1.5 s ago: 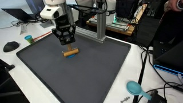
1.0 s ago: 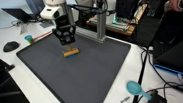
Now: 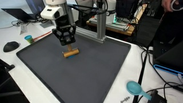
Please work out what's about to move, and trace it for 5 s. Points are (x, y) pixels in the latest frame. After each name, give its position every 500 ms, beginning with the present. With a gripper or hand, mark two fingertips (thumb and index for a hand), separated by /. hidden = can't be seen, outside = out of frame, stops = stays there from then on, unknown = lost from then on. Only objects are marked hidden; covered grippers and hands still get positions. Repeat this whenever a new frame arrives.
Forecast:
human hand on the right: (172, 3)/(169, 11) (172, 4)/(168, 12) (171, 5)/(168, 12) (171, 5)/(168, 13) (170, 6)/(167, 14) (169, 6)/(166, 14) (169, 7)/(166, 14) (172, 6)/(169, 14) (177, 5)/(174, 13) (179, 6)/(176, 13) (180, 6)/(177, 13)

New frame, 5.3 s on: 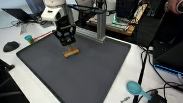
wooden roller with black grip block: (70, 48) (70, 48) (70, 48) (70, 49) (71, 48) (61, 35) (63, 20) (72, 15) (80, 10) (87, 11) (90, 14)
human hand on the right: (179, 6)/(177, 13) (181, 7)/(179, 14) (181, 6)/(179, 13) (182, 4)/(178, 9) outside outside outside outside outside outside outside
gripper: (66, 43)/(72, 40) (66, 43)/(72, 41) (66, 43)/(72, 41) (66, 43)/(72, 41) (65, 42)/(72, 40) (54, 26)/(61, 25) (58, 9)/(64, 10) (70, 4)/(76, 5) outside outside/(90, 1) (87, 5)/(92, 6)

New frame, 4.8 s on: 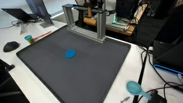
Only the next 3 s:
gripper: (87, 3)/(92, 4) (88, 7)/(93, 8) (88, 6)/(94, 8) (86, 3)/(95, 5) outside outside (63, 4)/(76, 8)

